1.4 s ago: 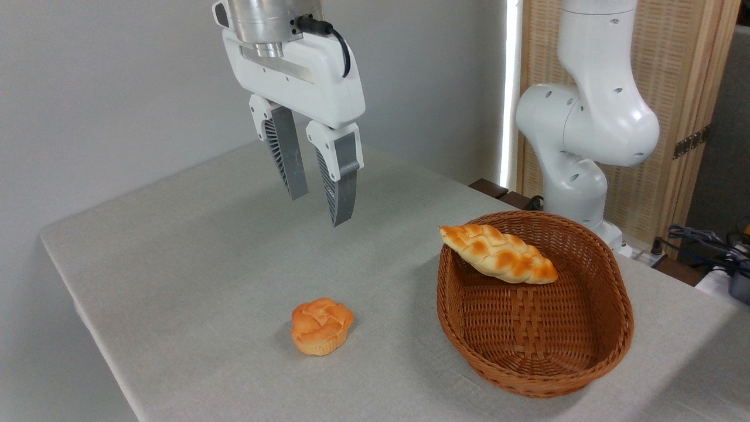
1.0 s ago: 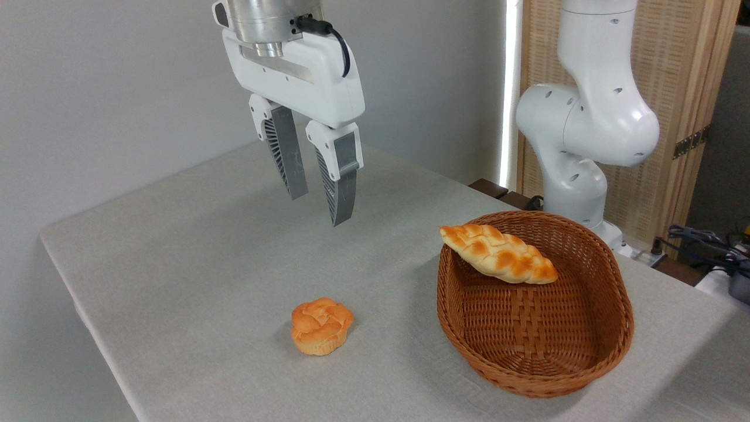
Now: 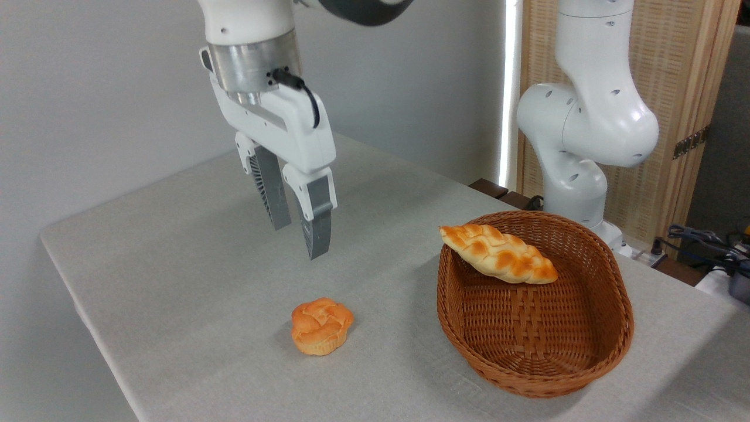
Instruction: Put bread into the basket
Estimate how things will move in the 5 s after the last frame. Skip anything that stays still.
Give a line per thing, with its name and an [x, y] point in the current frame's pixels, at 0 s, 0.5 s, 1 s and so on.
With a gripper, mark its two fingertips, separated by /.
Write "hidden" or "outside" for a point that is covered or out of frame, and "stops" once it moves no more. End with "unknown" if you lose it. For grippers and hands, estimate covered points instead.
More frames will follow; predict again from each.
round orange bread bun: [321, 326] [321, 326] [321, 326] [321, 326] [320, 325] [321, 326] [319, 321] [327, 286] [393, 247] [454, 272] [488, 289]
white gripper with gray fingers: [282, 226]/[319, 256] [293, 262]/[328, 292] [303, 287]/[335, 317] [306, 303]/[336, 332] [306, 309]/[335, 338] [308, 311]/[333, 337] [312, 312]/[327, 325] [320, 274]/[335, 286] [385, 237]/[401, 249] [446, 261]/[462, 274] [482, 279]/[497, 292]

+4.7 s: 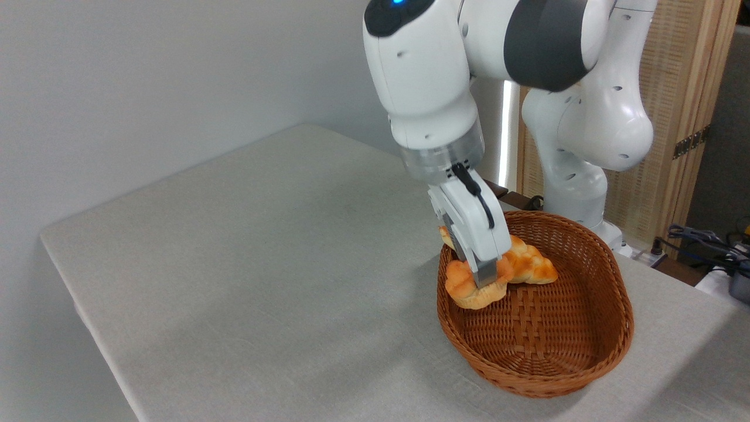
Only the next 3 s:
round orange bread bun: [478, 281] [495, 294] [510, 311] stops
white gripper with gray fingers: [471, 271]/[486, 284] [489, 284]/[504, 298] [492, 284]/[516, 310] [433, 250]/[463, 279] [337, 197]/[376, 227] [267, 190]/[307, 215] [286, 197]/[329, 222]

